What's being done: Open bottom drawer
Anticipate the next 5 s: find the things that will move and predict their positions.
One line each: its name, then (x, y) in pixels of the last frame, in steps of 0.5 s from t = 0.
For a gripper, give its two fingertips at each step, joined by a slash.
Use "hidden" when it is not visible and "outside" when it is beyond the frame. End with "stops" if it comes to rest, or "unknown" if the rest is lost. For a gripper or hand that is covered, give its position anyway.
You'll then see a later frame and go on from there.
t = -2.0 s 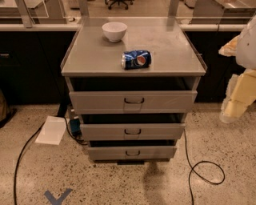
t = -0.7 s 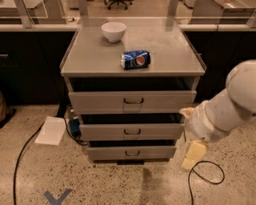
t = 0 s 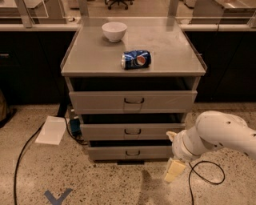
white gripper with yellow fingers: (167, 133)/(167, 181) (164, 133)/(164, 181) (156, 133)/(156, 181) (152, 134)/(153, 177) (153, 136)/(154, 175) (153, 138)/(154, 175) (150, 140)/(152, 175) (147, 143)/(148, 175) (146, 144)/(146, 175) (147, 143)/(144, 173) (147, 143)/(144, 171)

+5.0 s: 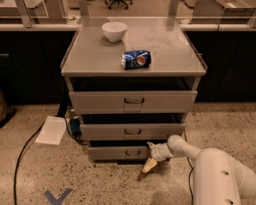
gray drawer with black handle: (132, 151) (132, 151) (132, 151) (132, 151) (132, 151) (132, 156) (132, 161) (133, 162) (133, 166) stops
white gripper with yellow fingers: (147, 143)/(144, 171) (148, 142)/(144, 170) (147, 142)/(143, 170) (146, 143)/(142, 170) (145, 143)/(141, 169) (145, 149)/(142, 175) (144, 155)/(143, 181) (145, 161)/(143, 188) (146, 168)/(145, 194) (146, 169)/(145, 195) (147, 173)/(146, 199)

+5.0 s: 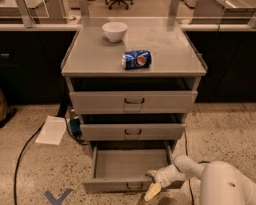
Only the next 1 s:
white gripper with yellow fingers: (147, 173)/(146, 199) (148, 180)/(148, 203) (148, 180)/(148, 203)

